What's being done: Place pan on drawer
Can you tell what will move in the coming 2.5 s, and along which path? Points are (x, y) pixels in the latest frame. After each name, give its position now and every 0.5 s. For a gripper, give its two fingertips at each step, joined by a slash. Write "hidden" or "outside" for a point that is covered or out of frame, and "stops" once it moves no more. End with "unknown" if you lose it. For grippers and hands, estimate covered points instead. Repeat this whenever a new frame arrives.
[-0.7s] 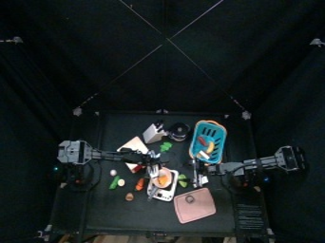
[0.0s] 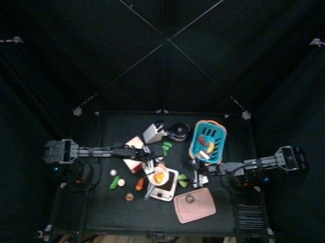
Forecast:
small pink pan with gray handle and yellow food: (157, 179) (144, 170) (133, 155) stops
robot's left gripper: (159, 163)/(160, 167) (145, 154)/(146, 158) (130, 142)/(132, 145) (130, 143)/(132, 147) (132, 143)/(134, 146) (130, 141)/(134, 147)

